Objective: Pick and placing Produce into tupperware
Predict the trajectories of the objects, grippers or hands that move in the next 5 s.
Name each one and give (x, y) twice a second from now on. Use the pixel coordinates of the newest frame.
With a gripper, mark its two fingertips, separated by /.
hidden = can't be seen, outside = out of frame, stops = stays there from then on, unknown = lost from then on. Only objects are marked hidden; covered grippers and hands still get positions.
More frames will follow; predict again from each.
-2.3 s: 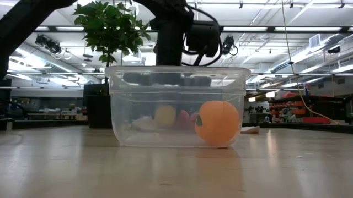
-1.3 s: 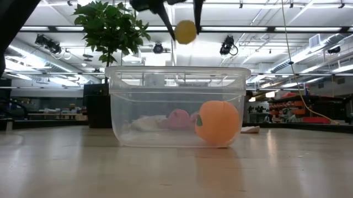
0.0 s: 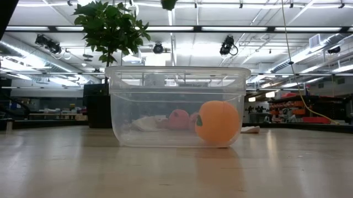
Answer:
yellow toy lemon: (164, 0) (162, 4) (164, 10) (170, 32) (175, 63) (191, 73) (165, 97) (139, 120) (136, 121) stops
robot's left gripper: outside (148, 8)/outside (147, 10)/(178, 2) (155, 43)/(188, 38) (159, 70)/(193, 69) (171, 81)/(208, 79) (168, 85)/(206, 83) (164, 85)/(210, 83) (197, 49)/(208, 46) outside outside

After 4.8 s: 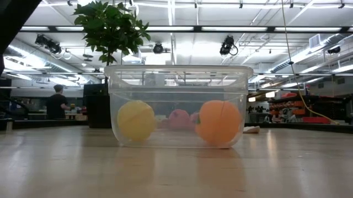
robot's right gripper: outside outside outside outside (255, 5)/(255, 5) (209, 38)/(209, 38) (203, 76)/(205, 79) (196, 86)/(200, 91) (189, 80)/(193, 85) (200, 99)/(201, 101) (199, 100)/(199, 100)

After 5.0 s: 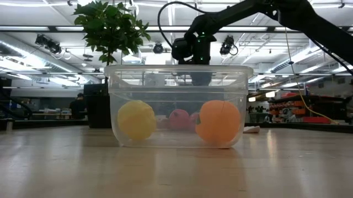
green striped toy watermelon: hidden hidden hidden hidden hidden hidden (208, 58) (230, 17) (221, 8) (204, 8) (188, 10)
robot's right gripper: (199, 100)/(199, 100) (205, 111)/(204, 110) (200, 116)/(199, 115) (198, 119)/(199, 118) (201, 118)/(202, 116) (202, 101)/(204, 100) (204, 55)/(206, 60) (225, 12)/(223, 27) outside outside/(230, 14) outside/(184, 27)

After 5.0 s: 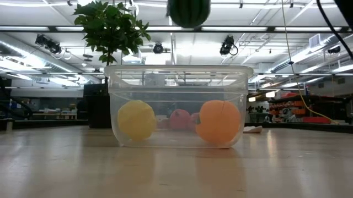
green striped toy watermelon: (189, 7) (176, 55) (172, 68) (178, 80) (177, 101) (174, 117) stops
robot's right gripper: outside/(186, 23) (167, 55)/(175, 73) (161, 60)/(171, 79) (168, 76)/(178, 90) (164, 74)/(178, 92) (171, 62)/(183, 83) (174, 10)/(188, 34) (180, 69)/(203, 73) (184, 99)/(212, 101) (178, 100)/(206, 103) (175, 99)/(203, 103)

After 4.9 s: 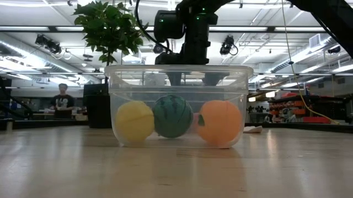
red toy fruit: (199, 122) (199, 122) (199, 122) (199, 122) (199, 122) (199, 122) (199, 122) (198, 117) (196, 89) (198, 39) (208, 9)
robot's right gripper: (175, 99)/(203, 103) (175, 99)/(203, 103) (187, 113)/(216, 115) (181, 116)/(210, 118) (182, 116)/(210, 118) (182, 123)/(210, 125) (183, 123)/(207, 124) (187, 123)/(204, 124) (182, 93)/(199, 98) (188, 34)/(205, 48) outside/(215, 22)

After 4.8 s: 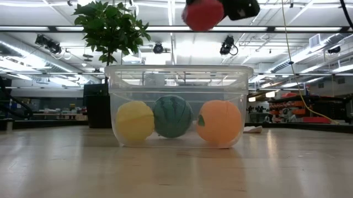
red toy fruit: (203, 13) (216, 2) (206, 16) (195, 51) (192, 72) (192, 73) (192, 73) (191, 74) (214, 110) stops
robot's right gripper: (190, 9)/(208, 30) outside/(224, 12) outside/(192, 8) (190, 50)/(195, 63) (189, 74)/(194, 81) (190, 74)/(194, 81) (189, 76)/(192, 81) (188, 75)/(193, 81) (189, 73)/(194, 81) (191, 60)/(196, 68) (191, 52)/(192, 53)

